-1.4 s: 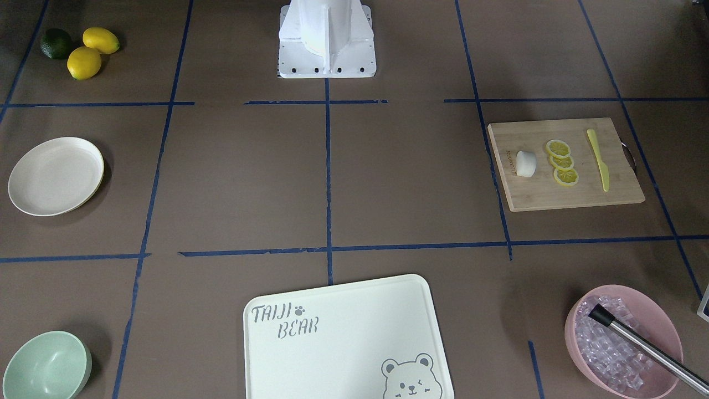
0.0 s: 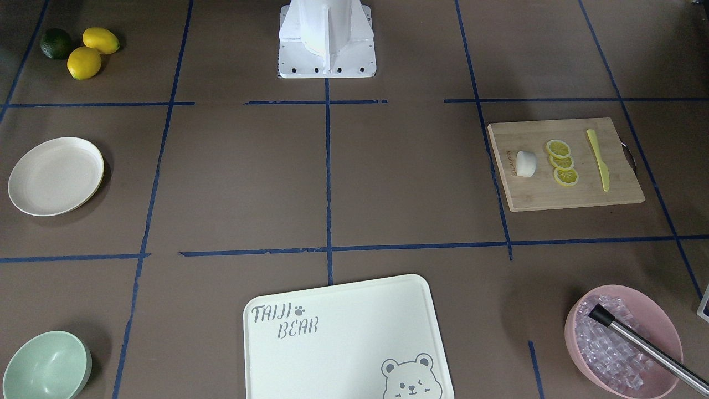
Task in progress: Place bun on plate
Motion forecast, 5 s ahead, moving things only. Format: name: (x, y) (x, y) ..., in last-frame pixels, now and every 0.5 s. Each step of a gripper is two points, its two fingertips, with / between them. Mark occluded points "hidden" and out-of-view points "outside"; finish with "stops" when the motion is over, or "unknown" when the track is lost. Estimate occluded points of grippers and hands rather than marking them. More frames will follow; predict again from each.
round white plate: (57, 176) (57, 176) (57, 176) (57, 176) (57, 176) (57, 176) (57, 176) (57, 176) (64, 178) (72, 180) (136, 184)
robot's right gripper: outside outside outside outside outside outside (25, 180)/outside (34, 178)/(6, 182) (32, 180)/(19, 181) (34, 179)/(33, 179) (89, 184)/(88, 184)

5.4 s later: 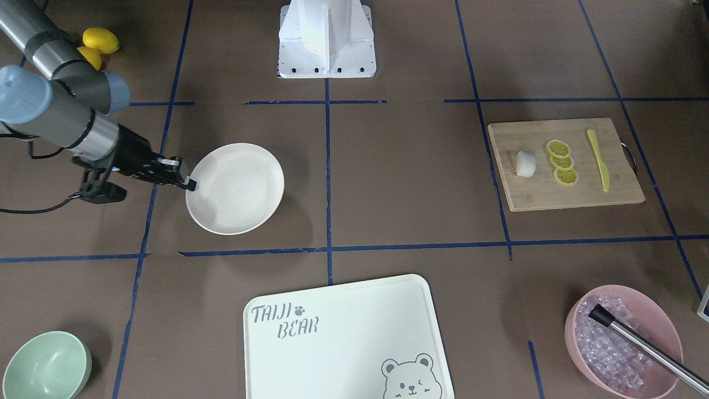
round white plate: (235, 188) (274, 183) (312, 177) (323, 176) stops
robot's left gripper: outside outside outside outside outside outside/(688, 102) (657, 135)/(621, 126) (566, 161)/(530, 156) (543, 166)/(508, 162) stops
robot's right gripper: (195, 188)/(194, 188) (260, 180)/(259, 180) (280, 177)/(279, 177) (286, 174)/(284, 175) (293, 173)/(279, 174) (271, 172)/(238, 174) (176, 177)/(142, 177) (111, 173)/(76, 177) (106, 172)/(70, 176) stops

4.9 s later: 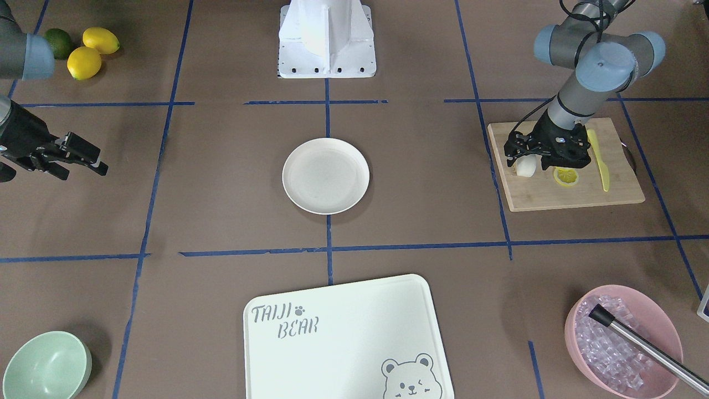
small white bun: (526, 164) (523, 164) (519, 163) (475, 159) (408, 156) (370, 162) (333, 168) (327, 169) stops
robot's left gripper: (542, 168)/(511, 165) (536, 169)/(514, 167) (529, 168)/(516, 167) (495, 163)/(486, 161) (389, 160)/(379, 160) (336, 171)/(326, 171) (332, 172)/(322, 172) (335, 171)/(319, 171) (341, 169)/(313, 169) (350, 159)/(314, 159) (404, 130)/(365, 128)

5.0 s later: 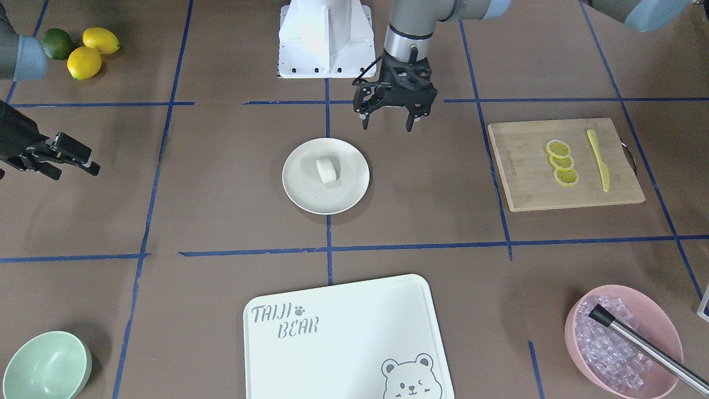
robot's left gripper: (406, 130)/(367, 128) (520, 138)/(477, 132) (666, 135)/(620, 124) outside outside outside outside outside outside stops
robot's right gripper: (97, 172)/(61, 176) (48, 177)/(10, 182) outside outside outside outside outside outside outside outside outside

